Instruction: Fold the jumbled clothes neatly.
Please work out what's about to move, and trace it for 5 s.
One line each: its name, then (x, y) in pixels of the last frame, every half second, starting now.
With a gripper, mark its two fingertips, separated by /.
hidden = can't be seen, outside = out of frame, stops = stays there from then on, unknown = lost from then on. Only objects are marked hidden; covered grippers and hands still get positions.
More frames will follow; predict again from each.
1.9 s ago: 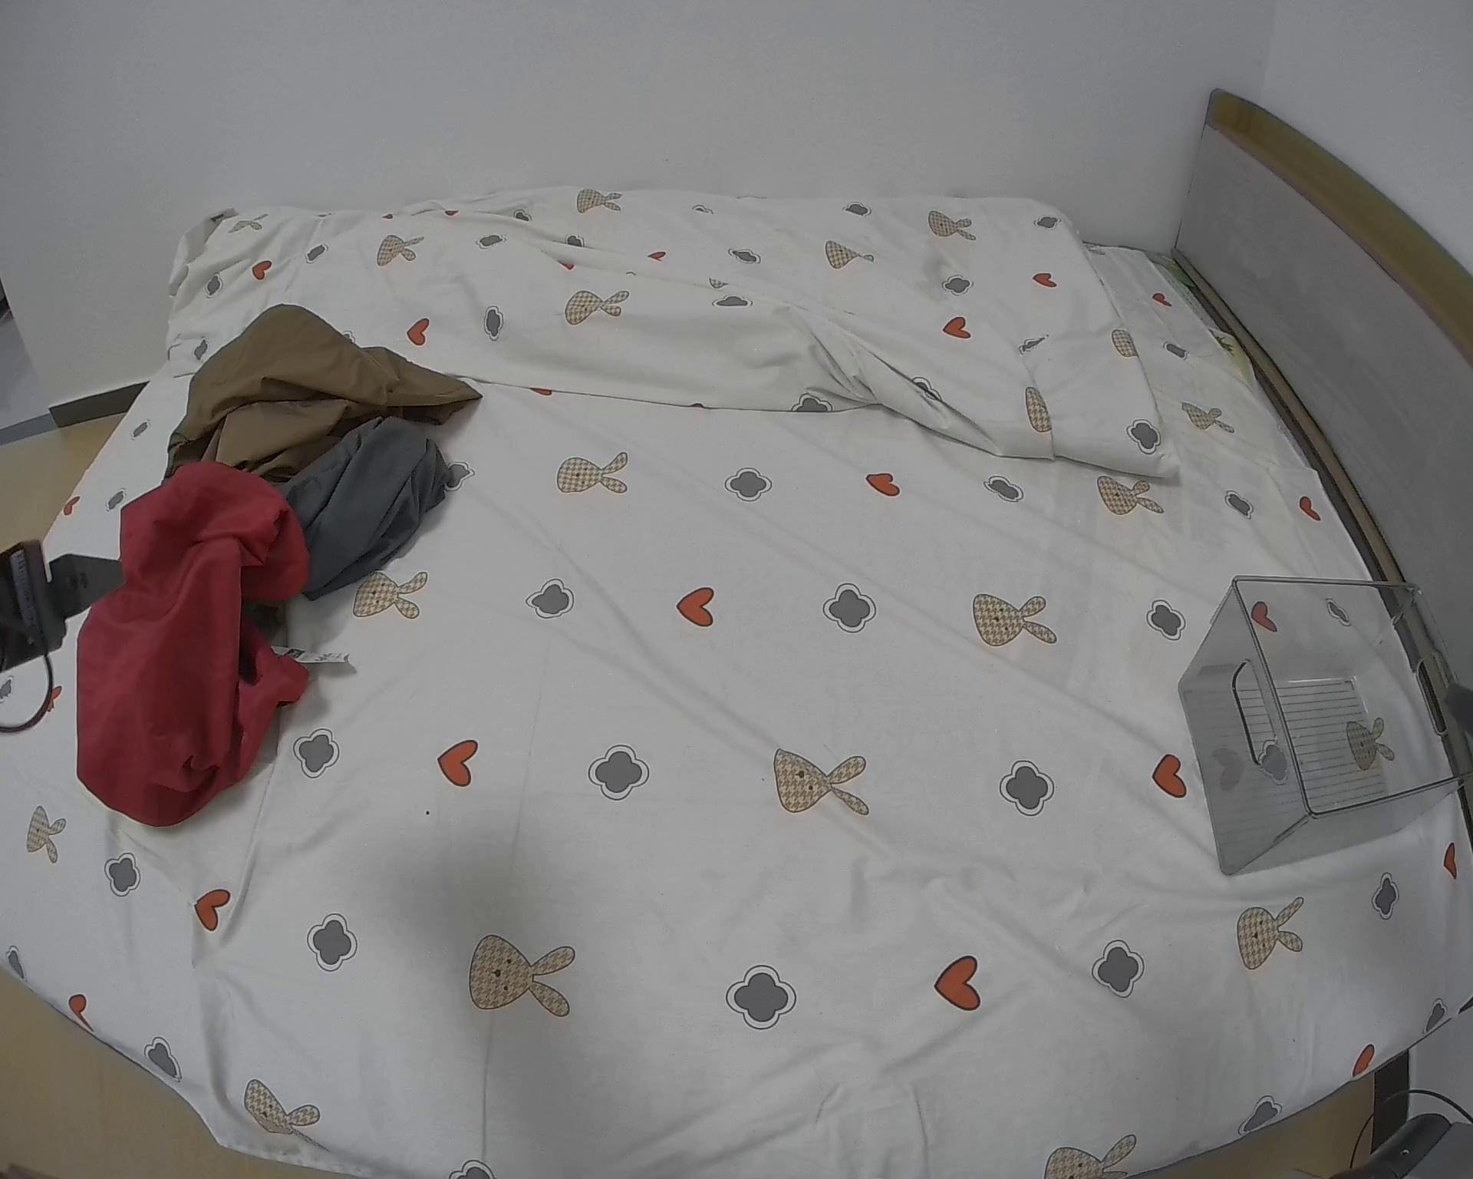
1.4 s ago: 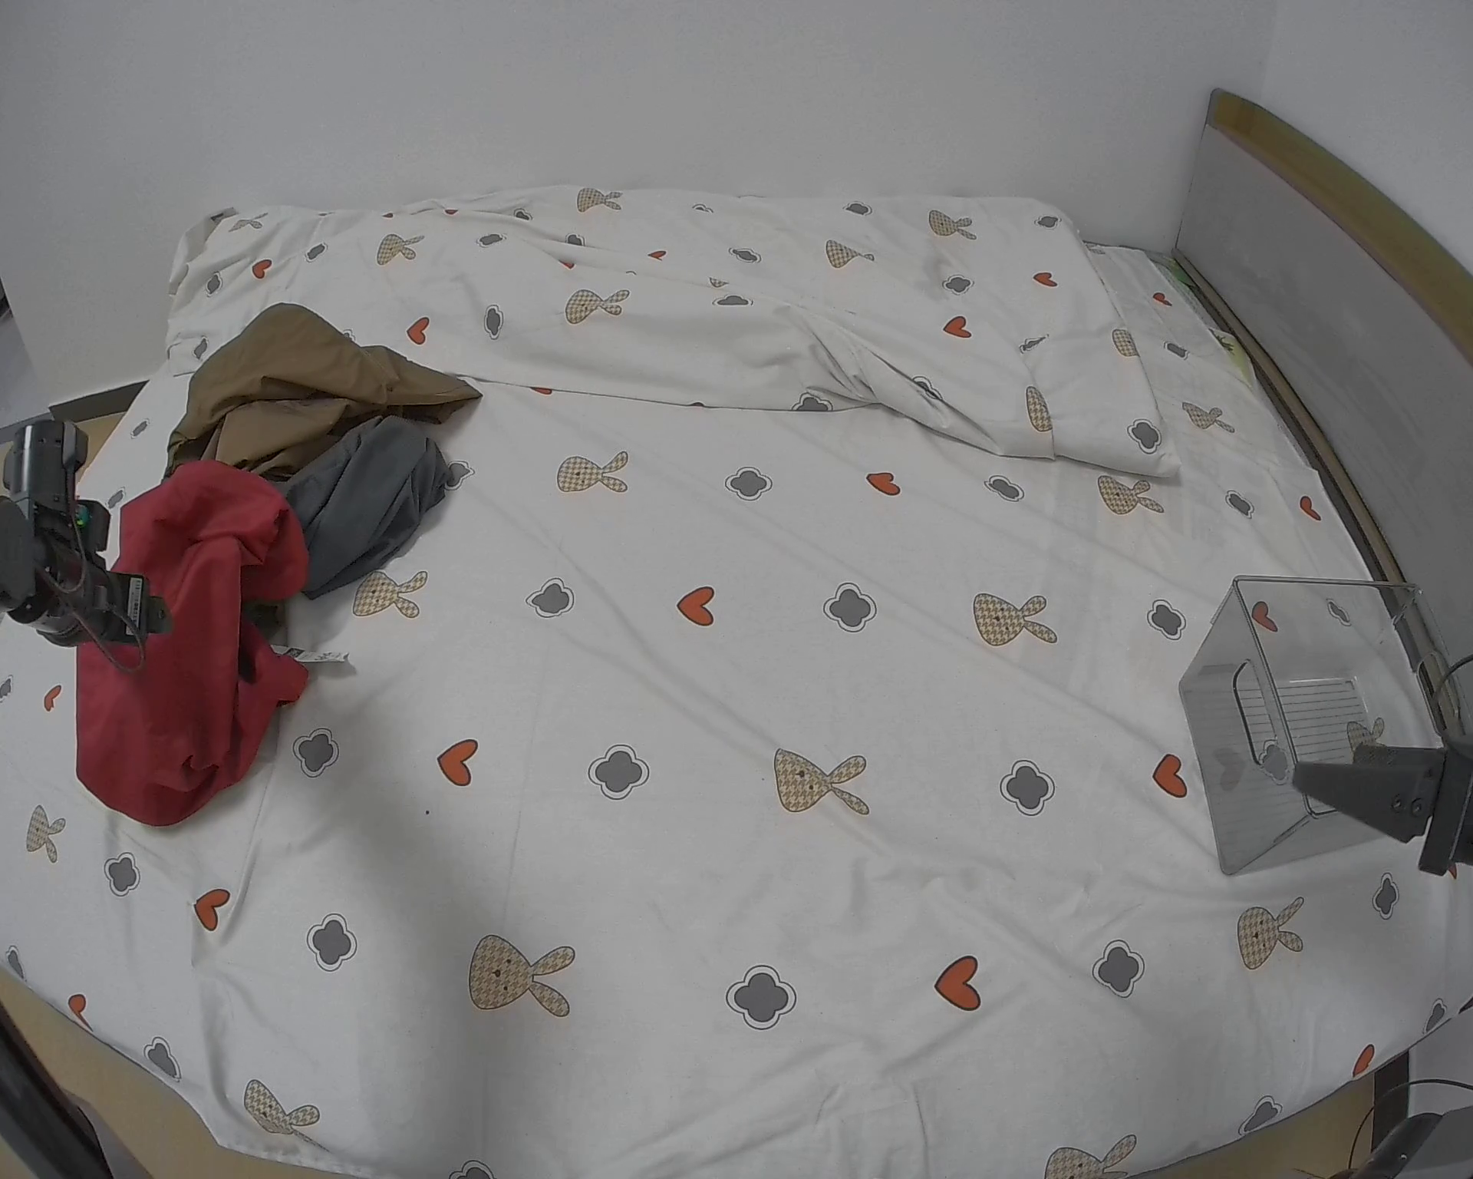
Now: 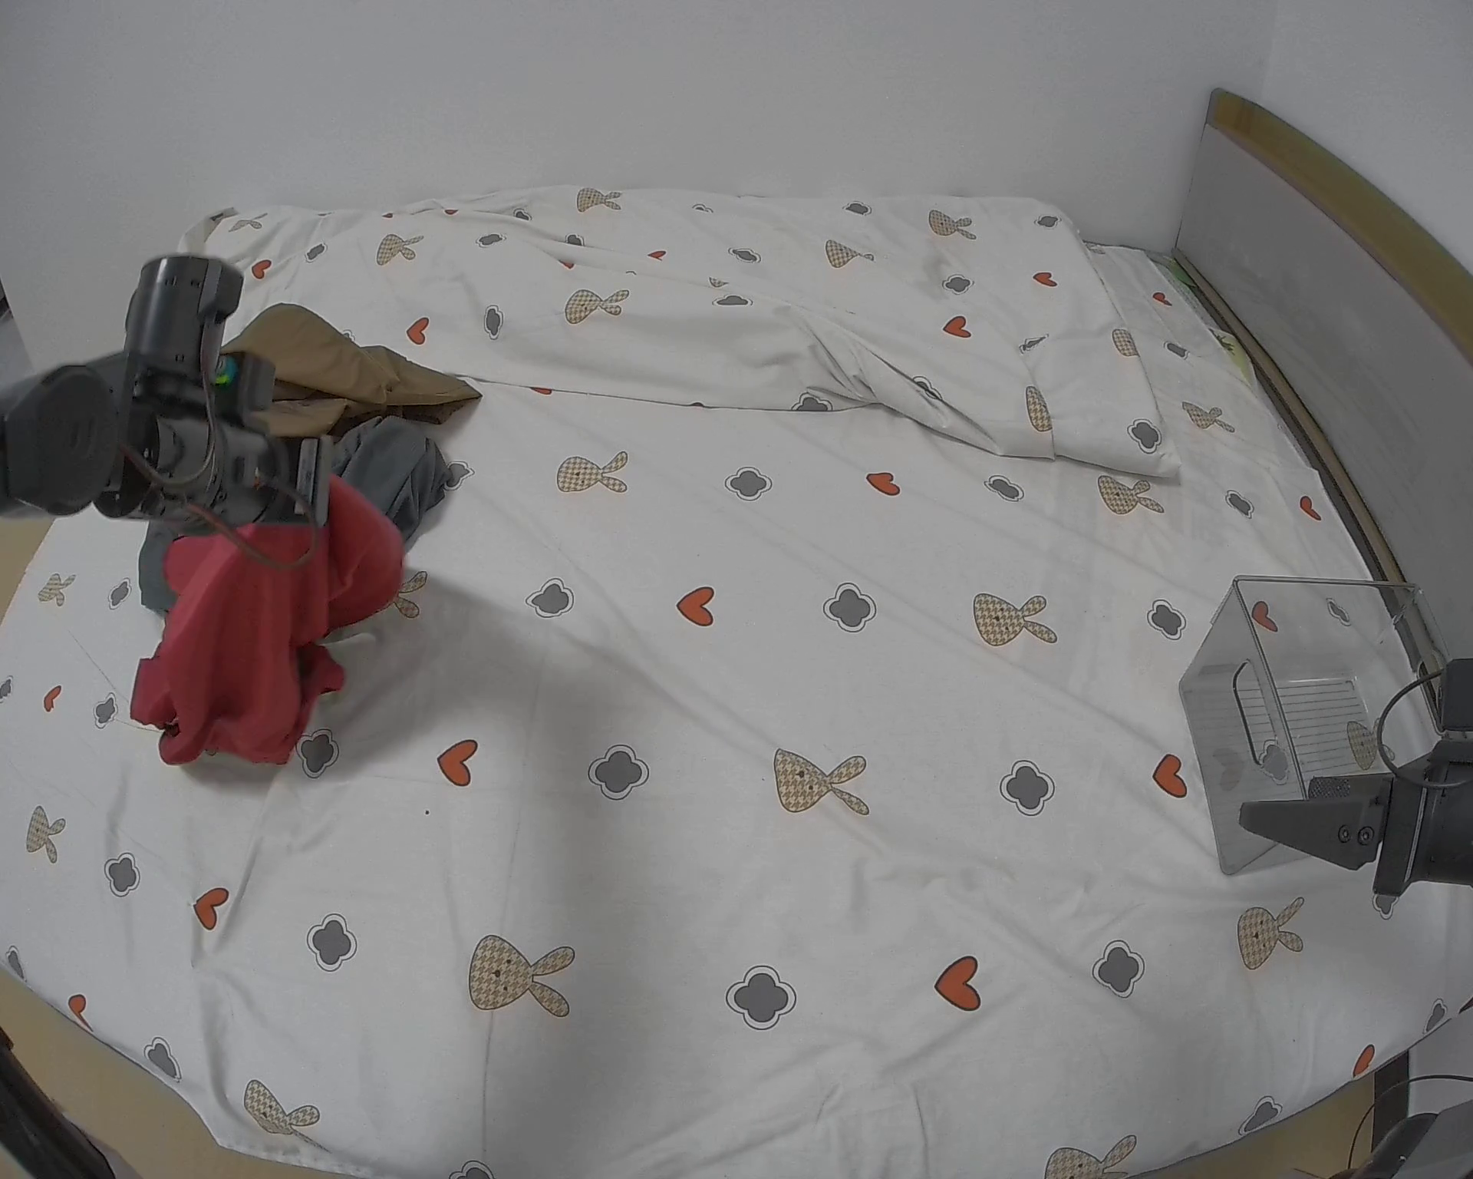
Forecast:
red shirt: (260, 615) (500, 589) (598, 651) (707, 723) (707, 723) (707, 723) (707, 721) (670, 677) (667, 672) (674, 679) (687, 692)
robot's left gripper: (322, 482)/(327, 482) (434, 346)/(439, 345) (567, 374)/(578, 374) (610, 485)/(791, 493) (431, 618)/(540, 608) (449, 699)/(537, 696) (496, 681)/(501, 681) (440, 468)/(446, 466) (428, 336)/(435, 334) (517, 454)/(569, 448) (540, 607)/(659, 614)
robot's right gripper: (1254, 803)/(1319, 783) (1247, 818)/(1313, 794) (1243, 826)/(1309, 800) (1242, 827)/(1309, 801) (1241, 833)/(1307, 806) (1235, 844)/(1302, 814) (1234, 845)/(1302, 814) (1231, 847)/(1299, 816) (1204, 848)/(1277, 815) (1100, 830)/(1189, 795) (1077, 852)/(1169, 813)

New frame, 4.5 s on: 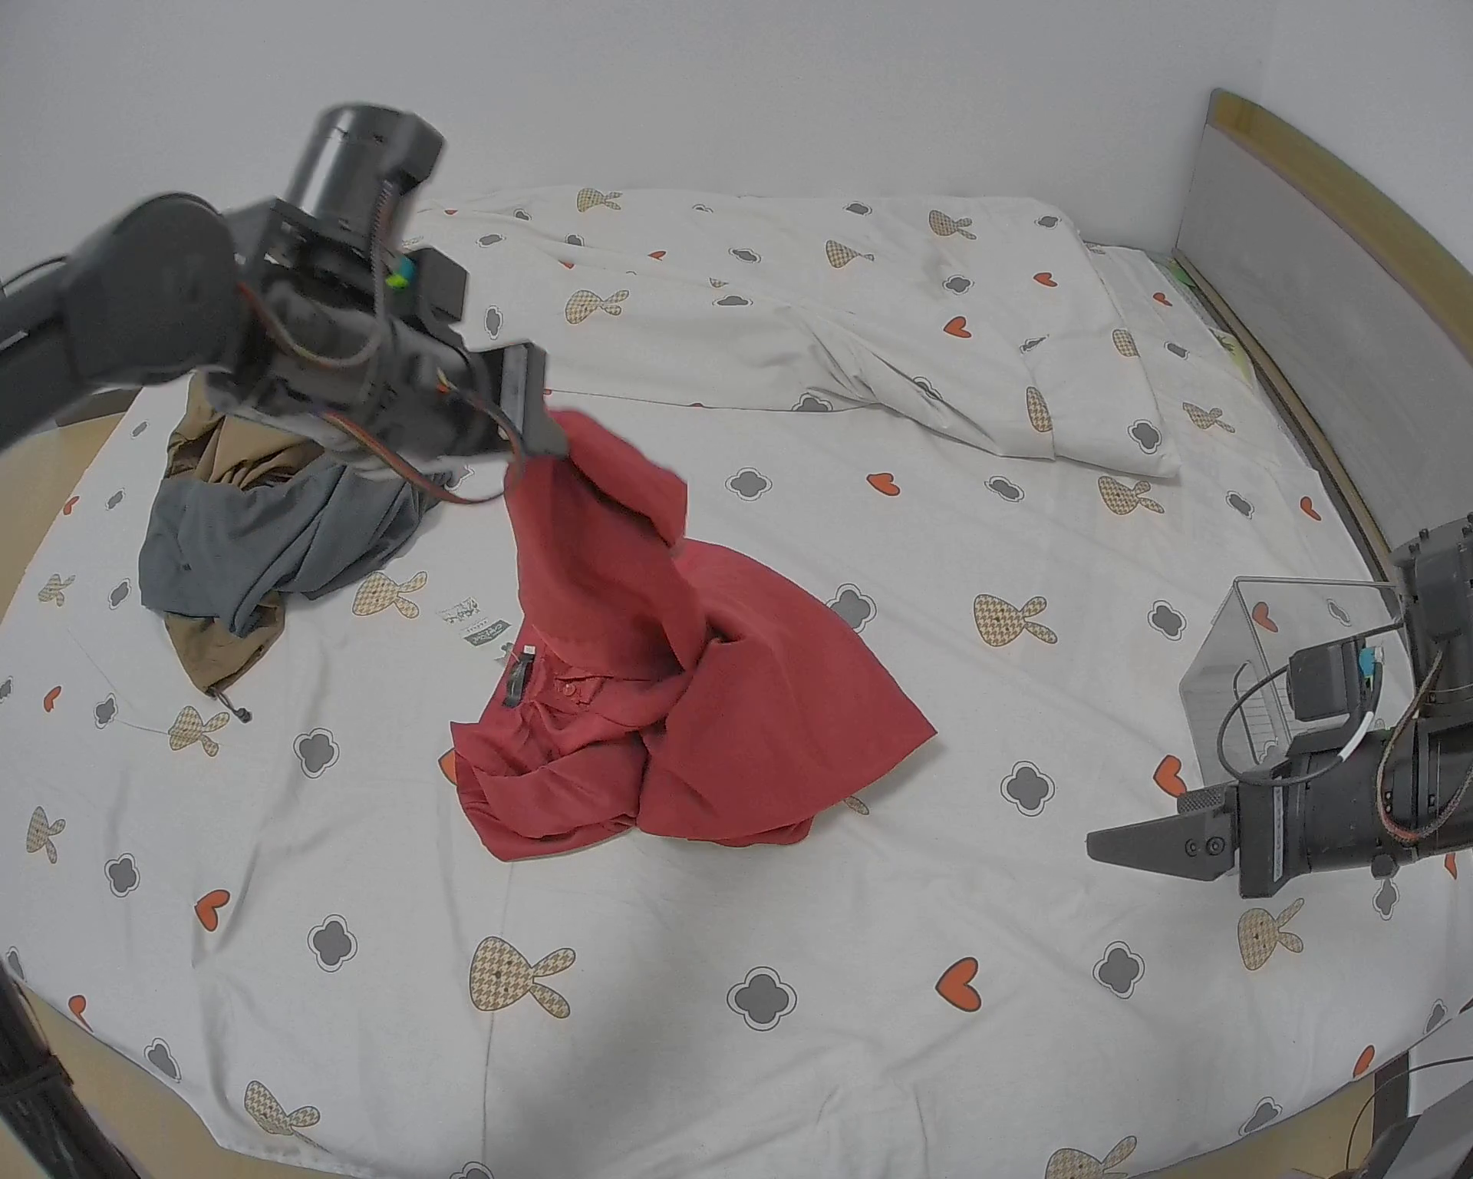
red shirt: (674, 679) (687, 692) (693, 698) (693, 698) (693, 698) (693, 698) (673, 692) (640, 683) (633, 704) (635, 780) (635, 790)
robot's left gripper: (517, 454)/(569, 448) (540, 607)/(659, 614) (452, 627)/(554, 661) (438, 748)/(529, 792) (485, 750)/(576, 798) (533, 780)/(539, 783) (453, 691)/(460, 693) (388, 673)/(395, 673) (353, 712)/(360, 712) (339, 884)/(427, 930) (334, 805)/(451, 861)
robot's right gripper: (1100, 830)/(1189, 795) (1077, 852)/(1169, 813) (981, 776)/(1081, 753) (934, 782)/(1034, 764) (931, 789)/(1031, 770) (932, 788)/(1033, 770) (914, 777)/(1014, 768) (851, 744)/(952, 765) (844, 713)/(938, 747) (848, 705)/(942, 739) (801, 699)/(913, 720)

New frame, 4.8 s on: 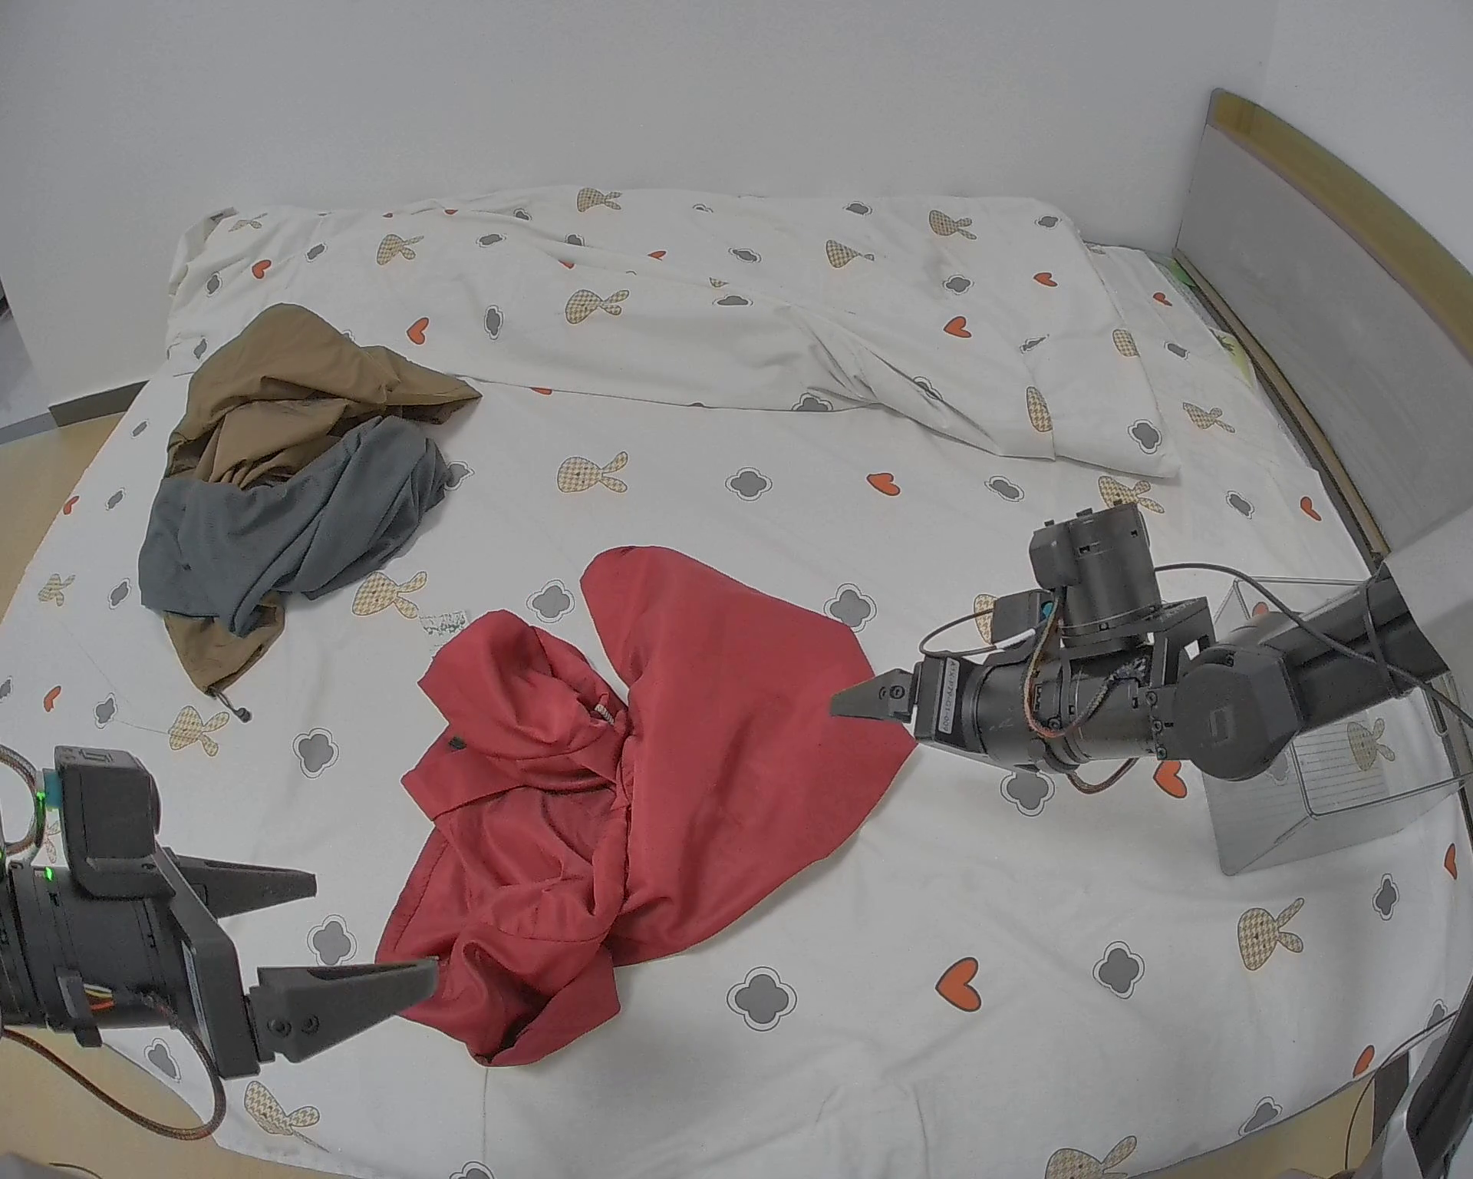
red shirt: (635, 790) (635, 790) (635, 790) (643, 781) (659, 767) (665, 768) (668, 773) (670, 776) (679, 768) (698, 757) (710, 762)
robot's left gripper: (318, 874)/(429, 958) (351, 733)/(468, 745) (348, 722)/(461, 719) (350, 730)/(463, 728) (368, 754)/(482, 755) (423, 818)/(538, 823) (428, 824)/(542, 831) (427, 823)/(541, 830) (428, 825)/(542, 833) (434, 831)/(547, 840) (438, 840)/(552, 850)
robot's right gripper: (835, 691)/(933, 724) (713, 718)/(843, 703) (618, 756)/(747, 723) (727, 808)/(745, 803) (789, 667)/(798, 667) (822, 732)/(855, 729) (724, 693)/(864, 665) (676, 716)/(798, 674) (774, 677)/(781, 675) (884, 592)/(892, 591) (924, 672)/(1042, 659)

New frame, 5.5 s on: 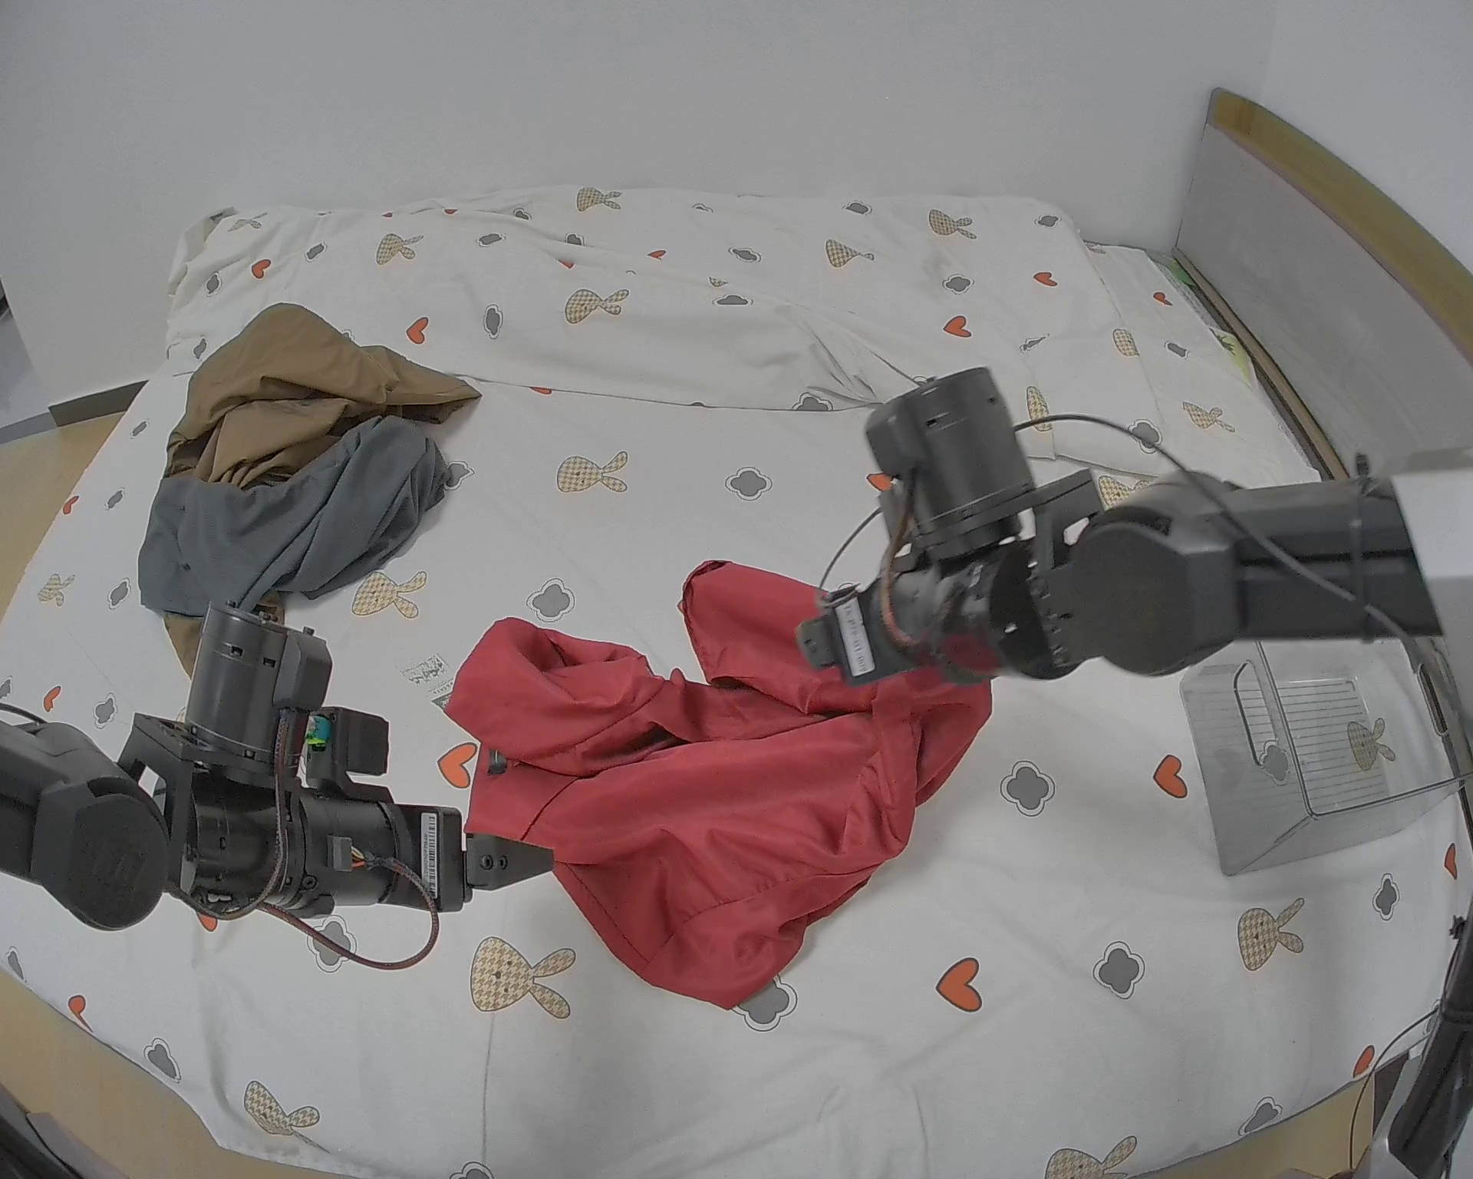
robot's right gripper: (807, 618)/(940, 580) (691, 696)/(820, 640) (756, 699)/(869, 654) (758, 693)/(863, 655) (812, 594)/(819, 593) (783, 627)/(791, 625) (715, 696)/(828, 667) (752, 730)/(859, 706) (725, 622)/(847, 603) (713, 587)/(847, 566) (742, 651)/(861, 613)

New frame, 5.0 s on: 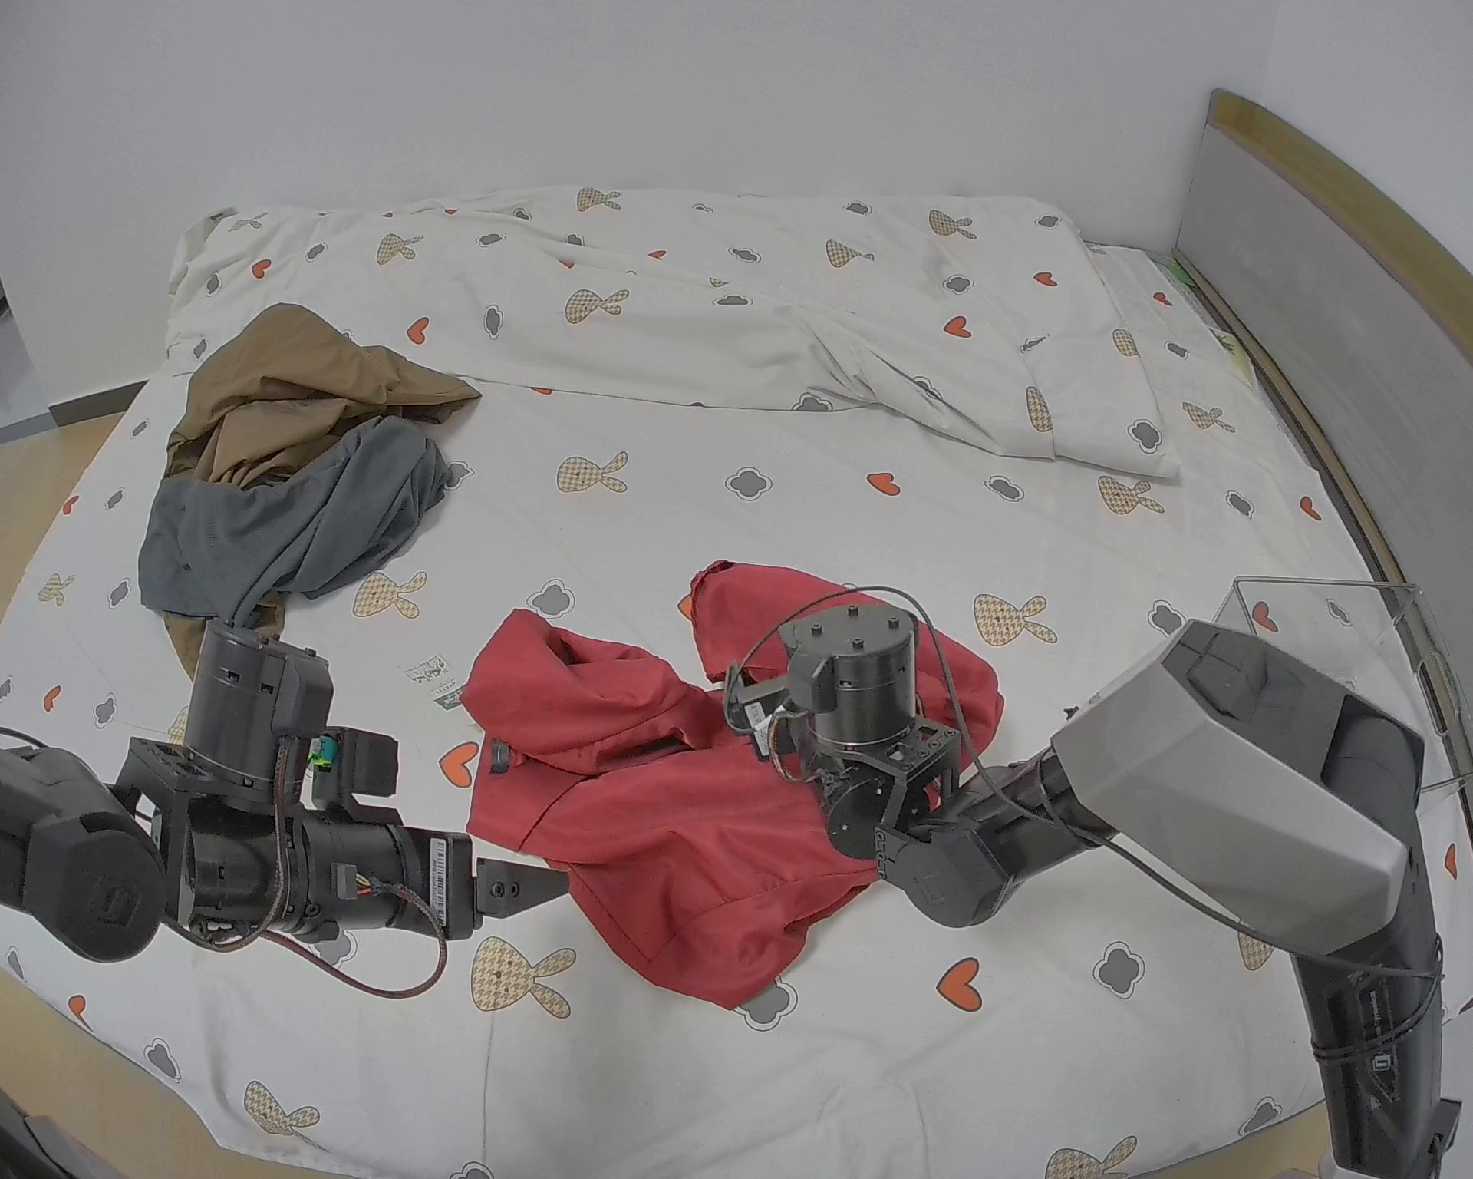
red shirt: (725, 764) (725, 764) (727, 762) (743, 753) stops
robot's left gripper: (451, 854)/(567, 872) (451, 854)/(567, 872) (452, 855)/(568, 872) (452, 855)/(568, 873) (452, 856)/(568, 873) (452, 855)/(568, 872) (451, 856)/(566, 872) (448, 853)/(560, 862) (430, 708)/(521, 699) (499, 685)/(567, 698) (525, 584)/(529, 584)
robot's right gripper: (742, 651)/(861, 613) (761, 685)/(865, 644) (801, 626)/(853, 610) (917, 542)/(924, 541) (1034, 526)/(1040, 525) (1076, 542)/(1132, 538) (1101, 569)/(1207, 573) (1096, 587)/(1169, 616) (1182, 711)/(1199, 735) (1215, 724)/(1223, 738) (1214, 730)/(1222, 744)

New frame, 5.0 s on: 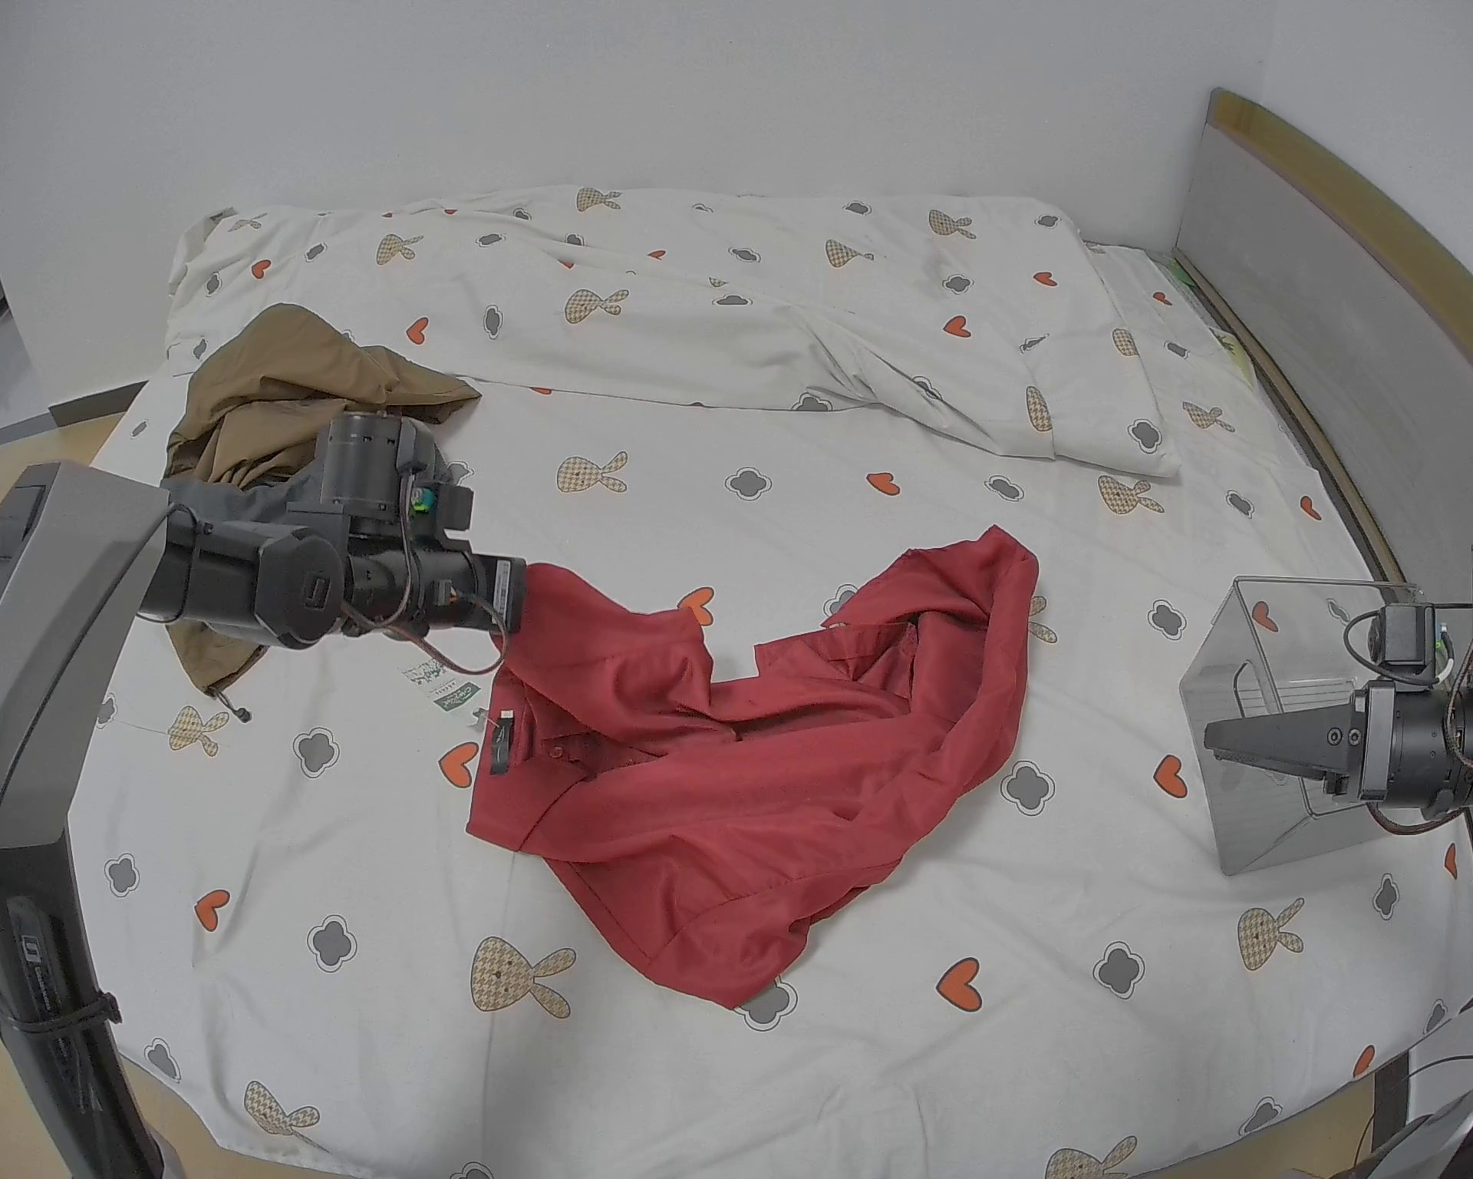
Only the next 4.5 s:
red shirt: (753, 755) (746, 744) (746, 744) (746, 744) (746, 744) (746, 744) (741, 744) (729, 742) (696, 733) (679, 735)
robot's left gripper: (525, 584)/(529, 584) (493, 549)/(497, 550) (441, 520)/(541, 528) (484, 696)/(573, 702) (504, 793)/(584, 807) (488, 789)/(566, 805) (505, 807)/(579, 823) (480, 797)/(483, 797) (391, 722)/(395, 721) (348, 736)/(402, 727)
robot's right gripper: (1214, 730)/(1222, 744) (1208, 740)/(1216, 752) (1207, 746)/(1215, 758) (1206, 747)/(1214, 759) (1203, 749)/(1212, 761) (1203, 751)/(1211, 763) (1203, 752)/(1211, 763) (1202, 753)/(1210, 764) (1174, 777)/(1185, 785) (1120, 813)/(1148, 817)

